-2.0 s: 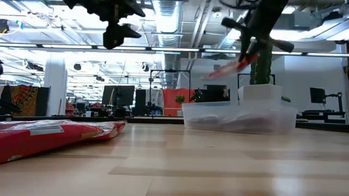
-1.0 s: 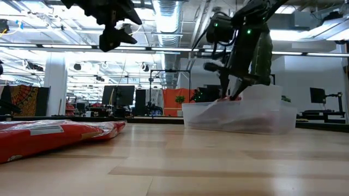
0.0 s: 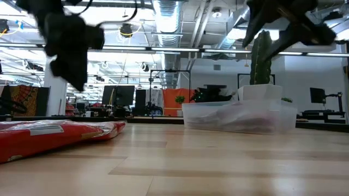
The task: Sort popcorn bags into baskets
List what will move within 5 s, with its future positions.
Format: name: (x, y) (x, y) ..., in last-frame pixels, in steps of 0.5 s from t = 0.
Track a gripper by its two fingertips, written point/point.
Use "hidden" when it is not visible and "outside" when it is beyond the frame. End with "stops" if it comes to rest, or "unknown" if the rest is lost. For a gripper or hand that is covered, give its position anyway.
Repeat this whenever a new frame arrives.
red popcorn bag in clear wrap: (89, 131) (102, 134) (138, 139) (156, 143) (157, 144) (158, 143) (159, 143) (160, 142) (171, 139) (202, 81) (236, 87)
red popcorn bag in clear wrap: (35, 140) (35, 139) (33, 144) (32, 148) (32, 148) (32, 148) (32, 148) (32, 149) (34, 152) stops
robot's left gripper: (89, 87)/(92, 76) (78, 125)/(78, 123) (126, 141)/(126, 141) (138, 151)/(138, 150) (138, 151)/(138, 151) (139, 151)/(140, 151) (142, 150)/(142, 150) (143, 150)/(143, 149) (150, 126)/(151, 125) (152, 51)/(152, 50) (142, 48)/(143, 47)
robot's right gripper: (242, 48)/(261, 62) (244, 72)/(269, 91) (192, 75)/(215, 97) (192, 108)/(219, 132) (205, 111)/(233, 134) (200, 113)/(225, 133) (198, 120)/(224, 142) (191, 130)/(207, 144) (209, 125)/(211, 126) (220, 56)/(221, 57) (261, 52)/(262, 53)

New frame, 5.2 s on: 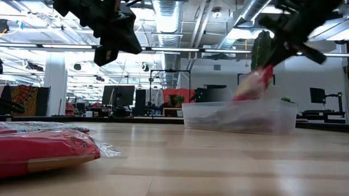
red popcorn bag in clear wrap: (250, 89) (251, 107) (248, 113) stops
red popcorn bag in clear wrap: (34, 131) (34, 131) (34, 131) (34, 131) (55, 132) (109, 138) (137, 138) (154, 134) (152, 126) (150, 117) (165, 105)
red popcorn bag in clear wrap: (34, 152) (34, 152) (34, 152) (34, 152) (35, 155) (44, 165) stops
robot's left gripper: (143, 49)/(143, 48) (141, 52)/(142, 51) (96, 64)/(97, 62) (26, 99)/(26, 99) (36, 130)/(36, 130) (115, 143)/(115, 143) (156, 139)/(156, 139) (160, 137)/(160, 137) (156, 135)/(156, 135) (154, 98)/(154, 98) (141, 35)/(141, 35)
robot's right gripper: (263, 66)/(264, 67) (267, 90)/(275, 94) (267, 70)/(282, 78) (272, 62)/(286, 70) (262, 61)/(275, 73) (248, 72)/(266, 90) (223, 102)/(244, 124) (184, 119)/(205, 139) (191, 131)/(198, 137) (188, 122)/(189, 123) (185, 73)/(185, 73)

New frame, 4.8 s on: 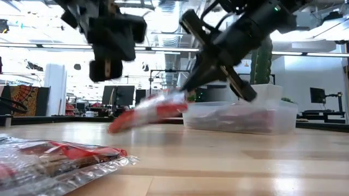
red popcorn bag in clear wrap: (149, 112) (189, 96) (220, 93) (216, 104) (221, 112) stops
red popcorn bag in clear wrap: (44, 165) (44, 165) (44, 165) (44, 165) (50, 164) (82, 161) (114, 158) (149, 153) (189, 144) (192, 142) (196, 139)
robot's left gripper: (141, 54)/(141, 54) (133, 33)/(133, 33) (133, 35)/(133, 35) (132, 41)/(132, 40) (50, 40)/(46, 30) outside outside (57, 163)/(57, 163) (111, 158)/(111, 158) (117, 155)/(117, 155) (124, 153)/(124, 152)
robot's right gripper: (182, 92)/(182, 92) (205, 58)/(205, 58) (234, 74)/(234, 74) (228, 88)/(233, 90) (228, 66)/(241, 76) (238, 60)/(251, 74) (257, 57)/(268, 73) (261, 52)/(272, 72) (256, 65)/(274, 90) (259, 102)/(284, 132) (225, 121)/(246, 150)

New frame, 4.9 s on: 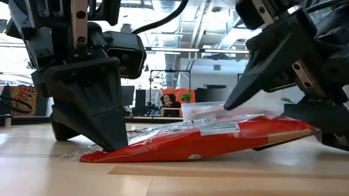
red popcorn bag in clear wrap: (196, 139) (196, 136) (212, 62) (252, 79) (259, 90) (256, 99) (254, 108) stops
robot's left gripper: (123, 153)/(123, 153) (118, 128)/(118, 128) outside outside outside (116, 3)/(116, 1) outside outside outside (68, 10)/(64, 5) (73, 25)/(70, 20)
robot's right gripper: (227, 116)/(253, 153) (227, 124)/(230, 128) (231, 52)/(232, 54) (275, 67)/(275, 68) (282, 87)/(283, 89) (270, 86)/(274, 91) (258, 36)/(261, 46) outside outside (283, 37)/(274, 51) (281, 44)/(273, 59)

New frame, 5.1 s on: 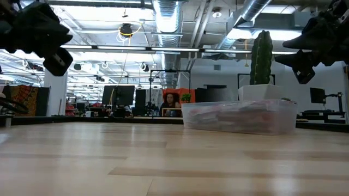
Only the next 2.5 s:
robot's left gripper: (72, 31)/(69, 27) (71, 39)/(68, 35) stops

